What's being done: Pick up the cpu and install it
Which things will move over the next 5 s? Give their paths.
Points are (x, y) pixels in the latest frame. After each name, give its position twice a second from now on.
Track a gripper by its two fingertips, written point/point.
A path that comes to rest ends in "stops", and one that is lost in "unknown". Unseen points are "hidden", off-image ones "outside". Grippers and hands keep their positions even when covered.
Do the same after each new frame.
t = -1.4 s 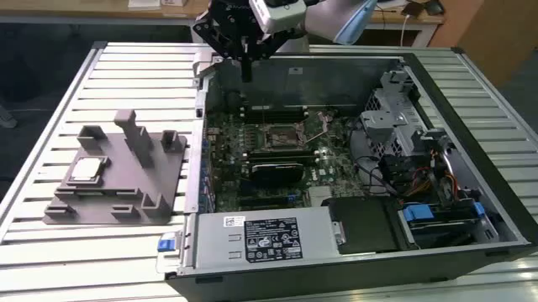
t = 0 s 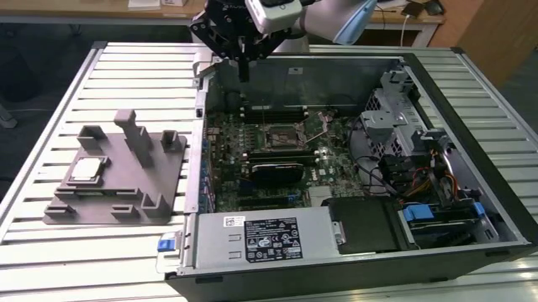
gripper: (246, 83)/(246, 83) (244, 83)/(243, 83) (239, 83)/(239, 83) (233, 83)/(232, 83) (227, 84)/(226, 84) (220, 84)/(219, 84) (214, 84)/(213, 84) (206, 85)/(206, 85) (199, 85)/(199, 85) (191, 86)/(191, 86) (185, 87)/(184, 87)

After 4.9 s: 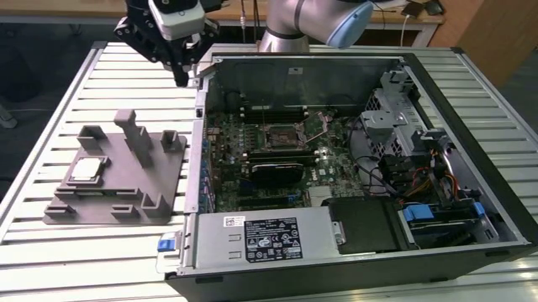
gripper: (186, 87)/(186, 87) (179, 89)/(179, 89) (172, 90)/(171, 90) (164, 92)/(163, 92) (156, 94)/(155, 94) (148, 95)/(148, 95) (141, 97)/(140, 97) (133, 99)/(133, 99) (126, 101)/(126, 101) (120, 103)/(119, 103) (114, 106)/(113, 106)

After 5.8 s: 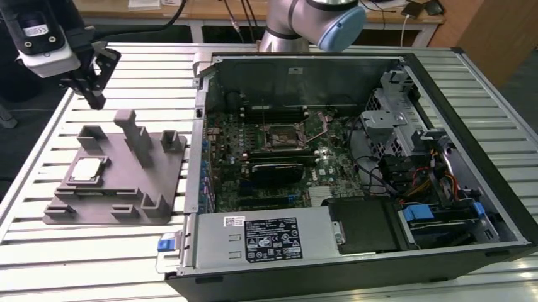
gripper: (104, 109)/(103, 109) (97, 111)/(97, 111) (93, 113)/(92, 113) (90, 116)/(90, 116) (89, 119)/(88, 119) (89, 120)/(88, 120) (89, 120)/(88, 120) (89, 120)/(89, 120) (90, 123)/(89, 123) (89, 126)/(89, 126) (88, 129)/(88, 129)

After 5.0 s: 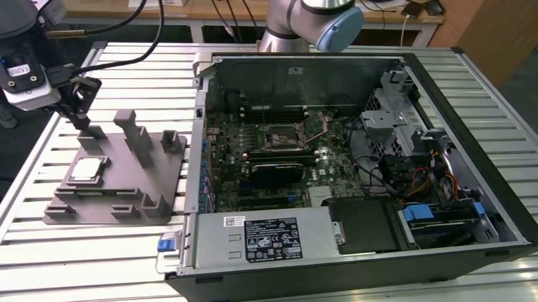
gripper: (88, 129)/(88, 129) (86, 132)/(86, 132) (84, 135)/(83, 135) (82, 138)/(82, 138) (82, 141)/(81, 141) (82, 145)/(82, 145) (82, 150)/(82, 150) (83, 154)/(83, 154) (84, 157)/(84, 157) (85, 160)/(84, 160) (85, 163)/(84, 163)

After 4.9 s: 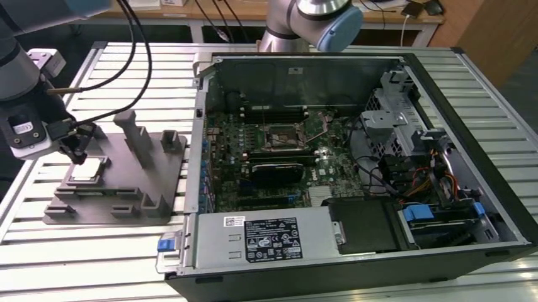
gripper: (85, 163)/(84, 163) (86, 166)/(85, 166) (87, 168)/(86, 168) (87, 170)/(87, 170) (88, 171)/(87, 171) (88, 171)/(87, 171) (90, 171)/(85, 171) (96, 171)/(79, 171) (100, 171)/(74, 170) stops

